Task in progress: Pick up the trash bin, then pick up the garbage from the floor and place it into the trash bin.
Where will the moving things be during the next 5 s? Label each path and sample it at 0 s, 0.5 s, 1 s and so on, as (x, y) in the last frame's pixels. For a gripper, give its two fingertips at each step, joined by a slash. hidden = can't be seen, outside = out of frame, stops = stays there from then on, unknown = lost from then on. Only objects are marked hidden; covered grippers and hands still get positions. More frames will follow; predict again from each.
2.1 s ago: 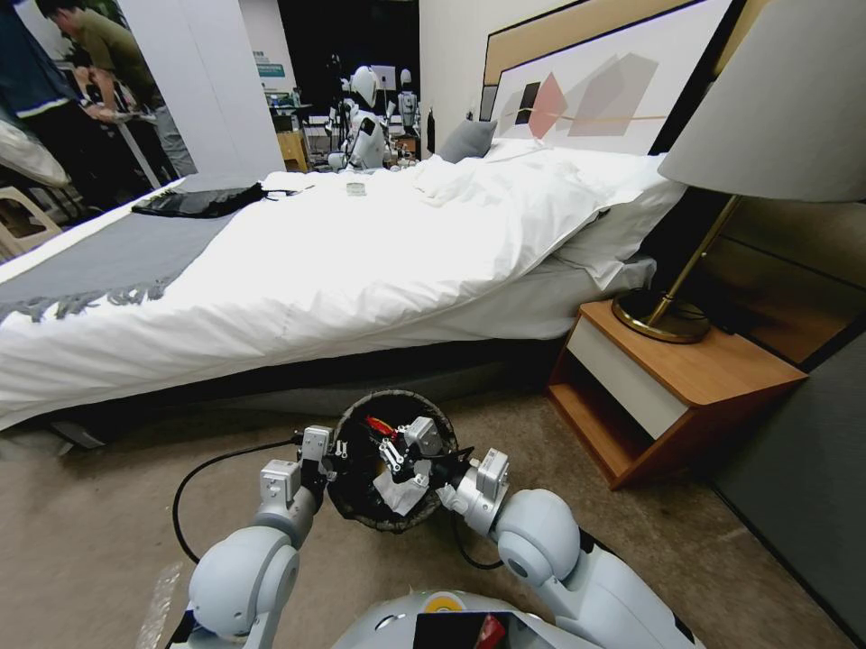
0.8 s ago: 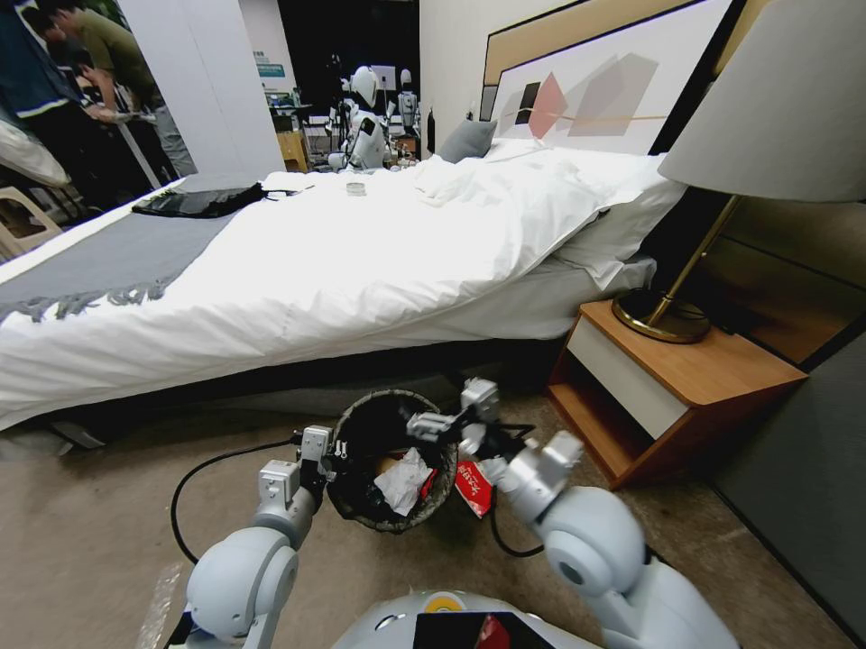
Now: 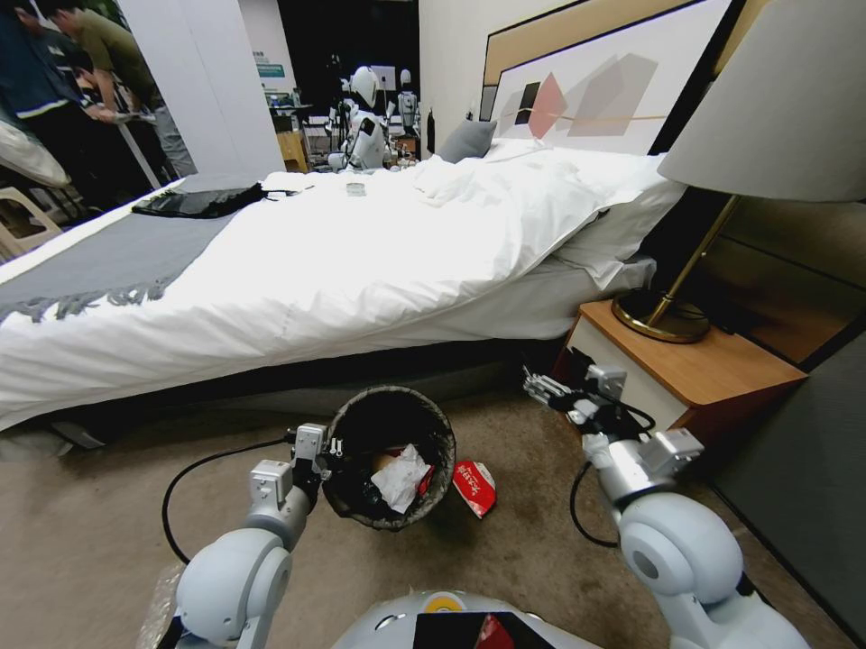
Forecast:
crushed red paper cup: (474, 488) (474, 488) (474, 488) (474, 488) (474, 488) (474, 488) (474, 488) (474, 488) (475, 486) (480, 483) (502, 458)
robot's right gripper: (574, 355)/(522, 359) (565, 413)/(522, 415) (534, 445)/(496, 448) (528, 455)/(492, 458) (519, 467)/(485, 471) (504, 482)/(471, 487) (498, 477)/(467, 482) (496, 477)/(466, 482) (492, 478)/(471, 482) (487, 477)/(478, 479) (504, 452)/(504, 452)

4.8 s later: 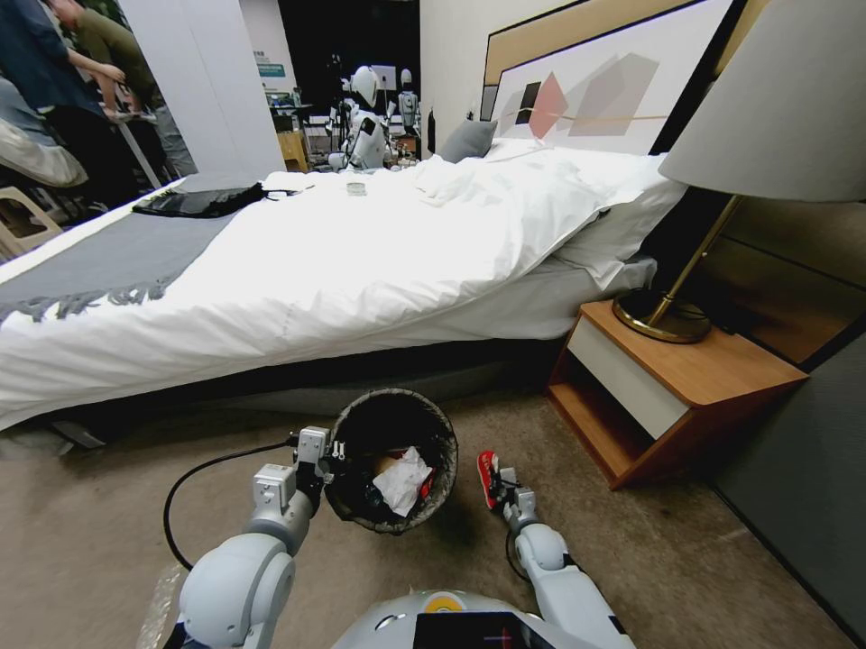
crushed red paper cup: (490, 479) (519, 427) (511, 383) (464, 369) (409, 391) (392, 429) (406, 460) (410, 462) (410, 462) (407, 462) (401, 460)
robot's right gripper: (489, 470)/(489, 470) (522, 418)/(521, 418) (515, 371)/(515, 371) (469, 350)/(468, 351) (407, 384)/(406, 384) (393, 420)/(393, 421) (394, 427)/(383, 437) (405, 418)/(370, 446) (457, 375)/(407, 398) (563, 355)/(507, 359) (600, 400)/(544, 402)

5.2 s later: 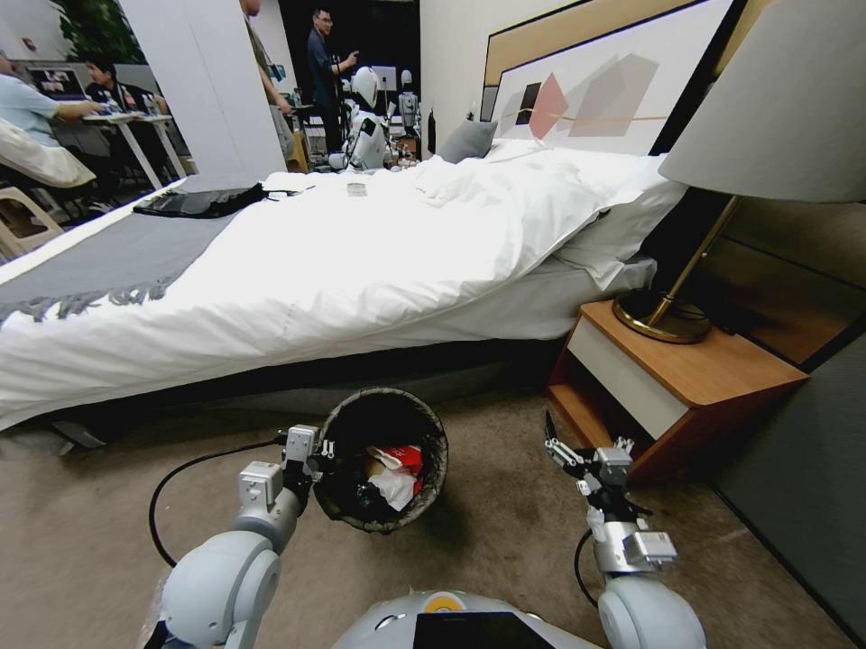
yellow snack wrapper: hidden hidden hidden hidden (444, 480) (465, 480) (489, 484) stops
robot's right gripper: (600, 416)/(545, 418) (594, 427)/(539, 428) (592, 428)/(537, 429) (588, 431)/(534, 432) (588, 433)/(535, 434) (588, 434)/(535, 434) (586, 436)/(536, 435) (550, 437)/(511, 438) (514, 451)/(482, 454) (498, 463)/(468, 467) (504, 470)/(474, 475)

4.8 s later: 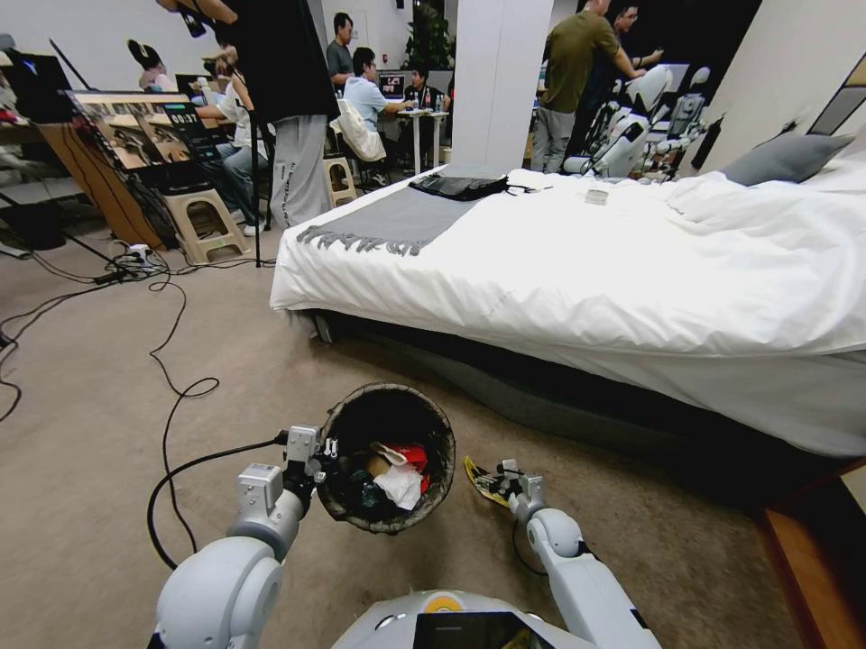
yellow snack wrapper: (490, 484) (490, 484) (488, 484) (488, 484) (490, 487) (494, 488) (503, 479) (495, 439) (487, 400) (465, 385) (423, 409)
robot's right gripper: (501, 467)/(471, 472) (504, 473)/(474, 478) (504, 479)/(475, 484) (499, 482)/(478, 485) (490, 484)/(486, 485) (488, 487)/(488, 487) (503, 469)/(503, 469) (517, 429)/(517, 429) (506, 373)/(506, 373) (456, 358)/(456, 358) (397, 395)/(397, 396)

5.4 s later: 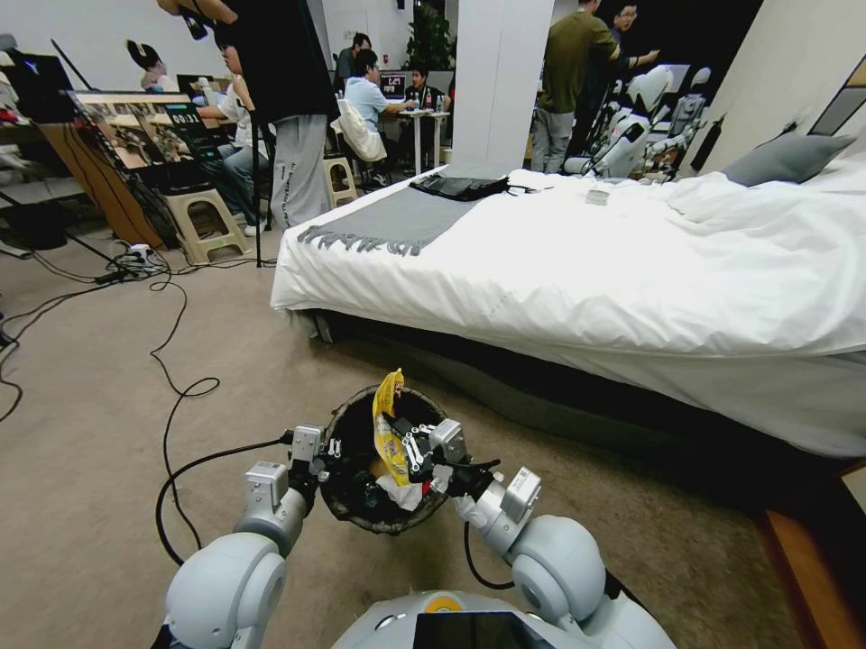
yellow snack wrapper: (390, 427) (385, 435) (382, 441) (380, 443) (377, 442) stops
robot's right gripper: (384, 417)/(384, 418) (387, 417)/(373, 427) (404, 408)/(365, 435) (418, 398)/(369, 431) (492, 361)/(438, 379) (581, 383)/(523, 391) (595, 413)/(538, 419) (590, 416)/(534, 422) (585, 420)/(530, 426) (583, 422)/(529, 428) (579, 424)/(525, 430)

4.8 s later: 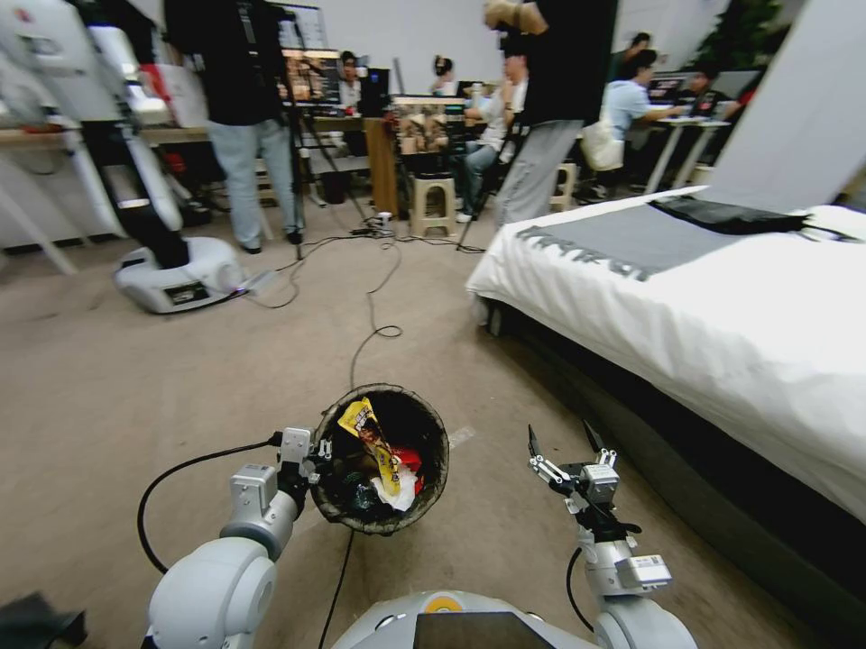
round trash bin with black liner: (380, 458) (379, 457) (378, 456) (372, 457) (352, 466) (332, 482) (323, 492) (323, 493) (320, 489) stops
small red wrapper: (418, 483) (418, 481) (417, 480) (411, 476) (392, 476) (369, 484) (359, 492) (358, 493) (355, 487) (350, 478) (352, 479)
crushed red paper cup: (406, 460) (405, 458) (404, 457) (399, 458) (382, 467) (361, 478) (352, 485) (351, 487) (347, 483) (342, 475) (344, 476)
yellow snack wrapper: (372, 443) (371, 442) (370, 441) (364, 444) (344, 453) (323, 468) (314, 477) (313, 479) (310, 472) stops
robot's left gripper: (332, 425)/(333, 425) (332, 425)/(333, 425) (331, 424)/(331, 424) (326, 431)/(326, 431) (299, 455)/(299, 455) (281, 474)/(281, 474) (273, 486)/(274, 485) (275, 488)/(275, 487) (271, 492)/(290, 484) (262, 494)/(305, 476) (259, 489)/(306, 470)

